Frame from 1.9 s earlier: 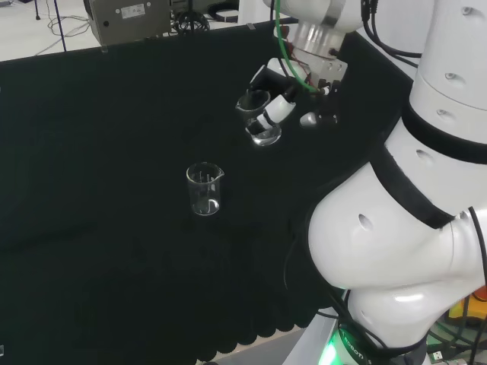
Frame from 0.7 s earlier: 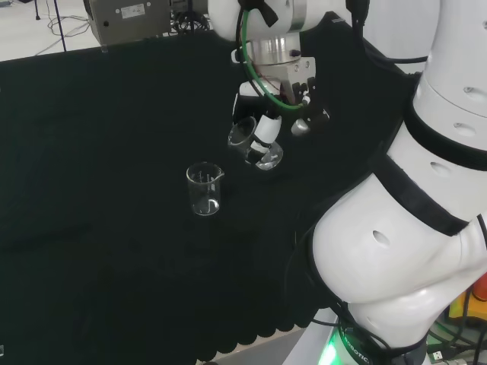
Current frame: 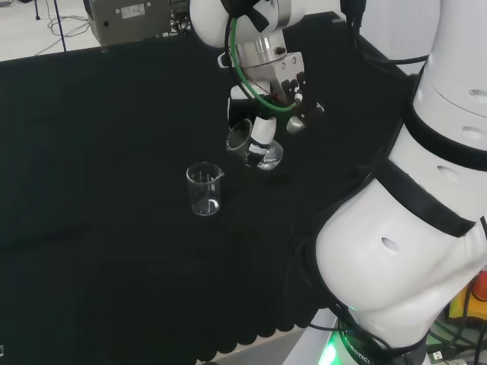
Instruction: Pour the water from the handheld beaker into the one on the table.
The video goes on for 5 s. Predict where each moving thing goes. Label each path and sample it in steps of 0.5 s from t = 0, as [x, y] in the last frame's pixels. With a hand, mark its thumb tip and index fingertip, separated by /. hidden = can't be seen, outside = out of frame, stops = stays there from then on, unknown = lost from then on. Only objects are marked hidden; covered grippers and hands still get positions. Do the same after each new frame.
clear glass beaker: [255, 145] [257, 150] [252, 154] [246, 155] [240, 155] [236, 156] [236, 156] [237, 156] [236, 156] [233, 156] [230, 156]
white and black robot hand: [252, 163]/[234, 129] [255, 168]/[235, 135] [250, 172]/[229, 142] [244, 173]/[224, 144] [238, 174]/[218, 146] [234, 174]/[214, 148] [235, 174]/[214, 149] [236, 175]/[215, 149] [235, 175]/[214, 149] [232, 176]/[212, 149] [229, 176]/[210, 149]

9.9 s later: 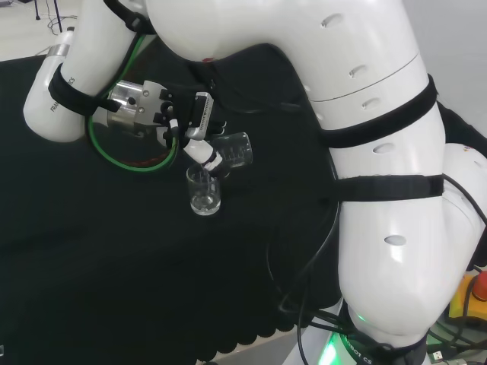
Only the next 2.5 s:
clear glass beaker: [224, 154] [224, 151] [224, 149] [225, 146] [227, 138] [228, 133]
white and black robot hand: [225, 174]/[208, 148] [224, 172]/[207, 145] [224, 170]/[207, 143] [224, 165]/[207, 139] [226, 156]/[208, 130] [228, 151]/[208, 124]

